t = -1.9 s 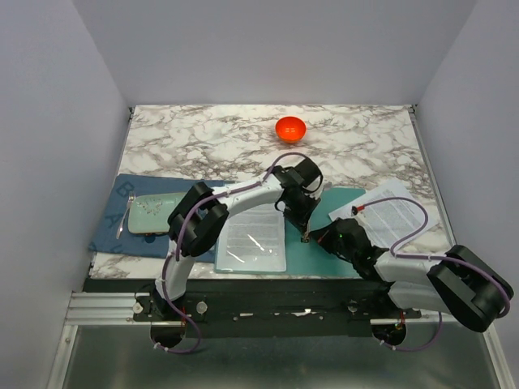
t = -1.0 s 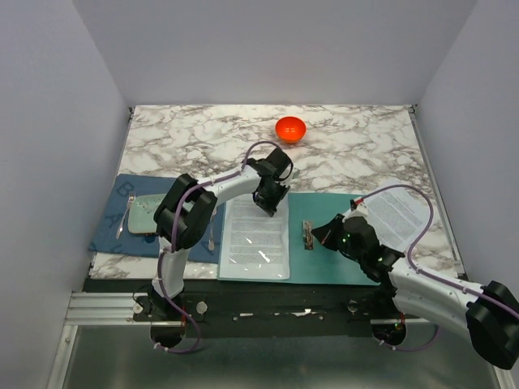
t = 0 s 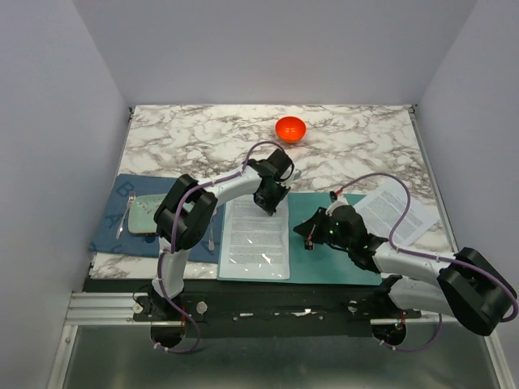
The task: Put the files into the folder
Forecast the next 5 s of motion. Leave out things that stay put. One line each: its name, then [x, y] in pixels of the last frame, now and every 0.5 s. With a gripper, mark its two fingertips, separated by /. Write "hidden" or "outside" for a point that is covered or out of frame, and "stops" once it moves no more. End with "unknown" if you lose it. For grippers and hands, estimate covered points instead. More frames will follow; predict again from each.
robot's right gripper: [295, 228]/[295, 228] [302, 198]/[302, 198] [312, 220]/[312, 220] [304, 240]/[304, 240] [296, 235]/[296, 235] [292, 223]/[292, 223] [298, 201]/[308, 202] [327, 215]/[339, 216] [329, 218]/[341, 218] [332, 221]/[337, 221] [333, 221]/[333, 221]

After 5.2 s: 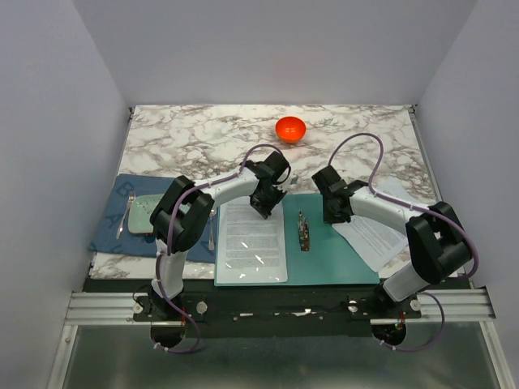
printed white paper sheets: [384, 222] [355, 224] [342, 230] [341, 235] [341, 235] [341, 235] [341, 235] [340, 235] [338, 235] [335, 237] [333, 237]
robot's right gripper: [332, 221]/[332, 221] [311, 240]/[311, 240] [301, 268]/[301, 268] [296, 266]/[308, 256] [337, 198]/[356, 203] [362, 194]/[382, 208] [360, 197]/[379, 212] [355, 196]/[373, 212] [352, 194]/[370, 211] [343, 195]/[363, 210] [342, 192]/[363, 206]

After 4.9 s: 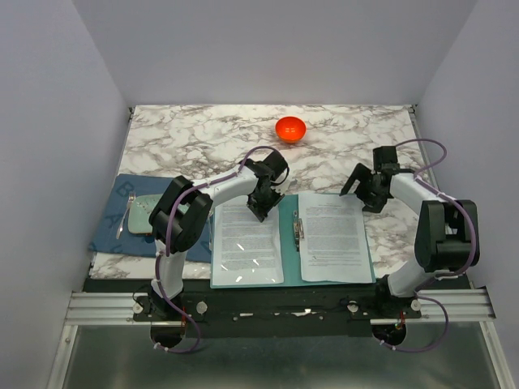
robot's right gripper: [342, 195]/[362, 209] [342, 191]/[363, 205] [340, 195]/[361, 208] [334, 195]/[355, 207] [322, 195]/[344, 206] [318, 190]/[337, 200] [298, 203]/[302, 204] [282, 212]/[290, 213] [279, 209]/[287, 208] [278, 212]/[287, 211] [276, 212]/[284, 212]

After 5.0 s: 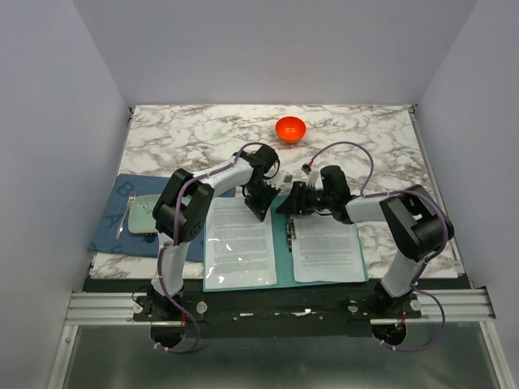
robot's left gripper: [263, 220]/[263, 220] [263, 220]/[263, 220] [263, 220]/[263, 220] [262, 220]/[262, 220] [262, 220]/[262, 220] [263, 204]/[264, 204] [264, 211]/[264, 211] [266, 214]/[266, 214] [265, 214]/[265, 214] [264, 214]/[264, 214] [264, 199]/[269, 201]
robot's right gripper: [276, 211]/[284, 212] [275, 211]/[282, 212] [276, 214]/[282, 215] [276, 218]/[281, 219] [278, 224]/[282, 224] [282, 206]/[290, 203] [334, 194]/[352, 204] [337, 196]/[355, 208] [331, 194]/[349, 205] [330, 194]/[348, 206] [334, 190]/[355, 202]

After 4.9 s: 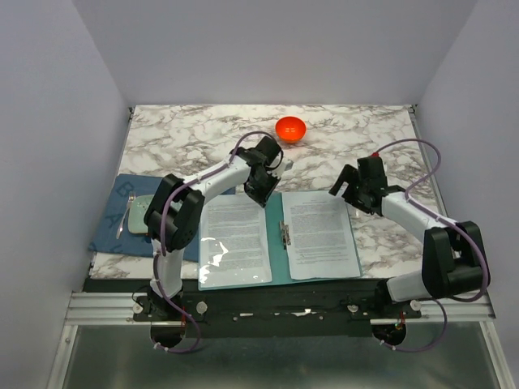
robot's left gripper: [263, 205]/[265, 206] [277, 198]/[287, 206] [270, 178]/[292, 194] [271, 198]/[293, 210] [272, 206]/[295, 216] [272, 207]/[292, 216] [271, 206]/[293, 216] [272, 205]/[294, 217] [271, 194]/[294, 204] [269, 193]/[292, 202] [266, 196]/[289, 205]
robot's right gripper: [332, 191]/[353, 203] [341, 189]/[362, 198] [336, 190]/[354, 192] [326, 200]/[336, 198] [305, 219]/[310, 217] [289, 221]/[293, 219] [279, 223]/[282, 222] [276, 227]/[279, 226] [312, 207]/[332, 210] [343, 217]/[365, 233] [340, 226]/[361, 243]

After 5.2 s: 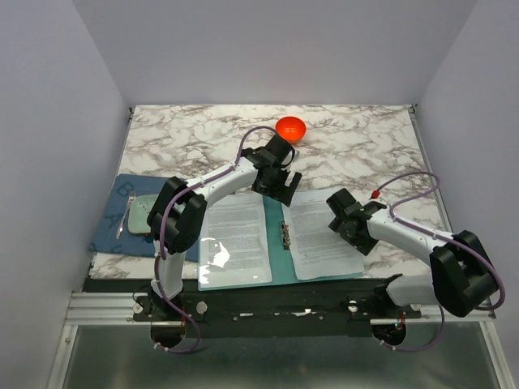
robot's left gripper: [266, 196]/[289, 205] [267, 195]/[290, 204] [274, 202]/[297, 212] [269, 206]/[292, 216] stops
robot's right gripper: [340, 230]/[361, 247] [338, 231]/[358, 249] [338, 223]/[359, 242] [330, 218]/[339, 224] [310, 212]/[310, 212] [290, 225]/[290, 225] [280, 234]/[280, 234] stops

